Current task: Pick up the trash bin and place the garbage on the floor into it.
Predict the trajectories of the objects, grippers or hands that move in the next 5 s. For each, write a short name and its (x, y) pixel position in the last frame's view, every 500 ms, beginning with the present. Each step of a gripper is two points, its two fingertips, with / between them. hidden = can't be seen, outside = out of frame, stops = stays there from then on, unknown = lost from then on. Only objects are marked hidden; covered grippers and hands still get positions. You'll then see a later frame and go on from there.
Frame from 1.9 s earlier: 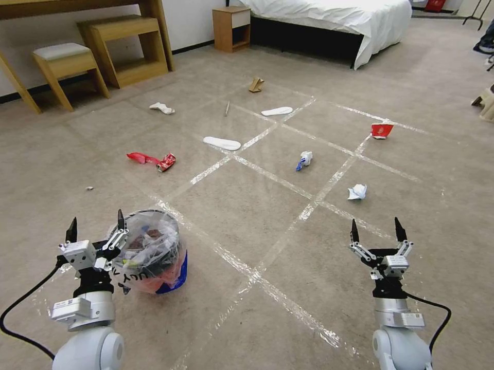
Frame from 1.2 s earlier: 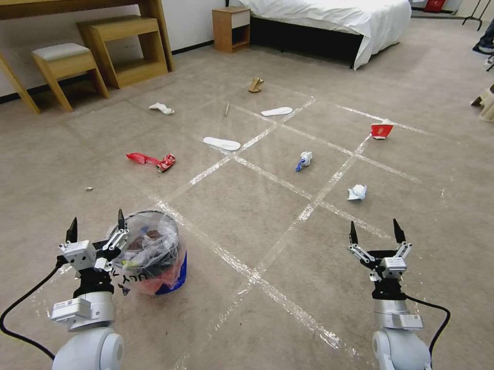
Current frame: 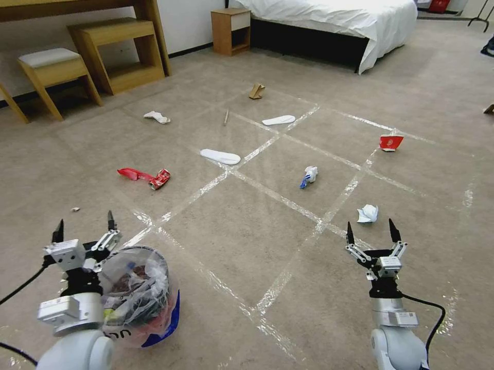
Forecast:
trash bin with plastic liner: (131, 297) (131, 297) (131, 297) (131, 297) (131, 297) (131, 297) (134, 297) (133, 299) (134, 305) (137, 294) (138, 282)
robot's left gripper: (62, 226)/(110, 215) (28, 235)/(82, 221) (87, 270)/(127, 253) (66, 292)/(106, 274) (60, 305)/(100, 285) (72, 317)/(108, 296) (84, 318)/(119, 298) (91, 316)/(108, 307) (105, 310)/(106, 310) (106, 304)/(106, 304) (109, 292)/(109, 291)
robot's right gripper: (391, 221)/(350, 224) (396, 219)/(354, 222) (399, 222)/(357, 225) (402, 223)/(359, 226) (404, 223)/(362, 225) (405, 221)/(362, 223) (408, 221)/(365, 223) (404, 221)/(362, 222) (401, 222)/(360, 223) (402, 221)/(360, 222) (421, 214)/(375, 213)

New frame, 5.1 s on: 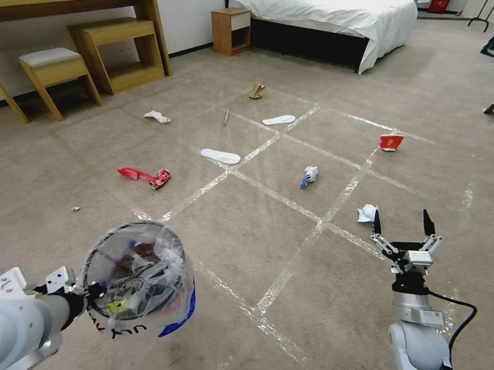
trash bin with plastic liner: (138, 280) (121, 280) (109, 279) (108, 279) (109, 279) (111, 278) stops
light blue face mask: (367, 214) (367, 214) (367, 214) (369, 217) (371, 222) (373, 226) (379, 239) (388, 255) hidden hidden (421, 322)
crumpled blue and white wrapper: (309, 177) (309, 177) (309, 177) (310, 179) (311, 183) (312, 186) (314, 195) (319, 206) (323, 219) (328, 235) (333, 252)
robot's left gripper: (105, 291)/(106, 290) (92, 292)/(92, 292) (72, 291)/(72, 291) (71, 290)/(71, 290) (76, 291)/(76, 290) (77, 290)/(77, 290) (77, 290)/(77, 290) stops
robot's right gripper: (426, 212)/(378, 213) (425, 219)/(375, 221) (417, 224)/(369, 226) (412, 223)/(365, 226) (409, 223)/(363, 226) stops

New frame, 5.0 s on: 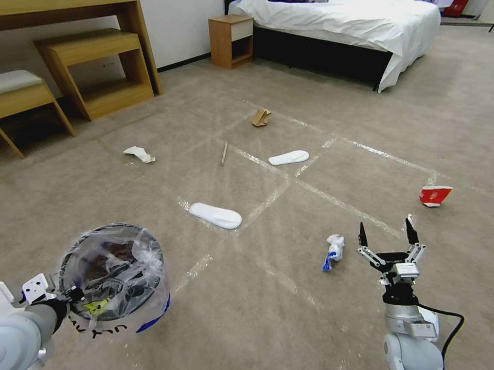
trash bin with plastic liner: (114, 280) (115, 281) (117, 282) (116, 279) (116, 279) (118, 280) (120, 281) (120, 283) (121, 286) (124, 287) (128, 287)
robot's left gripper: (80, 292)/(81, 292) (81, 293)/(81, 292) (83, 294)/(83, 294) (82, 290)/(82, 290) (84, 289)/(84, 289) (87, 290)/(87, 290) (88, 290)/(88, 290) (88, 292)/(88, 292) (88, 295)/(88, 295) (92, 295)/(92, 295) (96, 296)/(96, 296)
robot's right gripper: (408, 221)/(362, 225) (418, 221)/(371, 224) (430, 221)/(383, 223) (459, 212)/(418, 227) (445, 252)/(421, 276) (444, 280)/(429, 308) (442, 295)/(430, 326) (459, 307)/(439, 331) (465, 317)/(450, 345) (482, 327)/(468, 357) (462, 336)/(447, 363)

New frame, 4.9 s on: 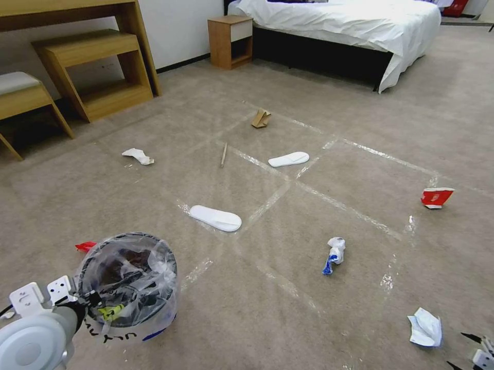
trash bin with plastic liner: (127, 288) (129, 287) (129, 287) (128, 286) (127, 286) (127, 285) (127, 285) (127, 284) (125, 282) (126, 277) (129, 272)
light blue face mask: (425, 328) (425, 328) (420, 326) (412, 323) (405, 321) (401, 318) (396, 315) (395, 311) (396, 301) (388, 259) (373, 195)
robot's left gripper: (96, 295)/(96, 295) (99, 295)/(99, 295) (98, 294)/(99, 294) (97, 293)/(97, 293) (97, 293)/(97, 293) (97, 293)/(97, 293) (96, 292)/(96, 292) (95, 291)/(95, 291) (95, 288)/(95, 288) (96, 284)/(96, 284) (92, 282)/(92, 282)
robot's right gripper: (466, 335)/(451, 363) (463, 326)/(445, 352) (458, 320)/(438, 343) (442, 312)/(423, 334) (422, 310)/(406, 333) (411, 307)/(395, 329) (400, 303)/(386, 321) (392, 306)/(387, 313) (391, 301)/(391, 301) (405, 266)/(405, 266) (416, 166)/(416, 166)

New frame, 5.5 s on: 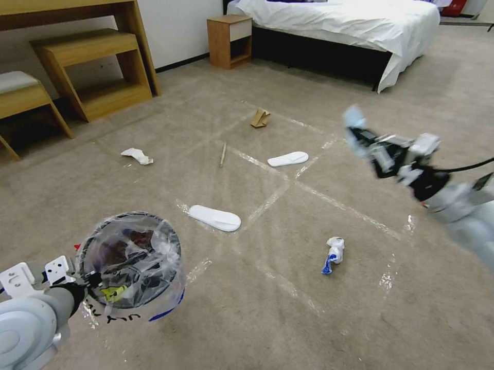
light blue face mask: (357, 131) (251, 156) (160, 160) (120, 193) (103, 237) (111, 247) (122, 261) (131, 271) (131, 270) (132, 269) (135, 269)
robot's right gripper: (345, 132)/(345, 132) (251, 157)/(250, 157) (152, 155)/(152, 156) (103, 199)/(103, 199) (98, 240)/(98, 240) (108, 254)/(108, 254) (110, 242)/(103, 264) (112, 231)/(98, 276) (147, 138)/(123, 176) (291, 85)/(260, 102) (348, 139)/(320, 144)

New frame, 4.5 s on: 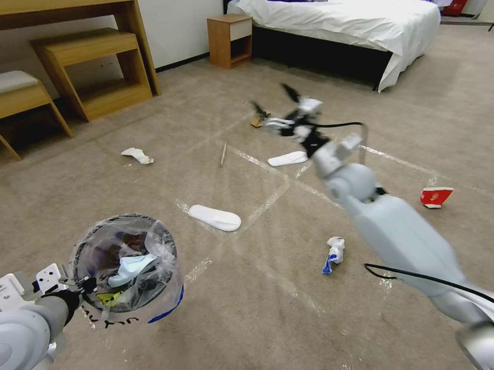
trash bin with plastic liner: (127, 270) (130, 270) (131, 271) (133, 273) (135, 275) (135, 276) (136, 277) (138, 279) stops
light blue face mask: (132, 269) (135, 269) (136, 271) (138, 272) (141, 274) (141, 275) (142, 276) stops
robot's left gripper: (95, 281)/(95, 281) (97, 279)/(97, 279) (98, 281)/(98, 281) (101, 281)/(101, 281) (103, 283)/(103, 283) (105, 285)/(105, 284) (105, 286)/(105, 286) (107, 288)/(107, 288) stops
robot's right gripper: (291, 85)/(260, 102) (348, 139)/(320, 144) (335, 182)/(311, 186) (330, 202)/(307, 206) (331, 219)/(308, 223) (338, 221)/(314, 226) (349, 233)/(325, 237) (355, 244)/(330, 248) (343, 248)/(318, 251) (344, 250)/(320, 253) (343, 250)/(325, 252)

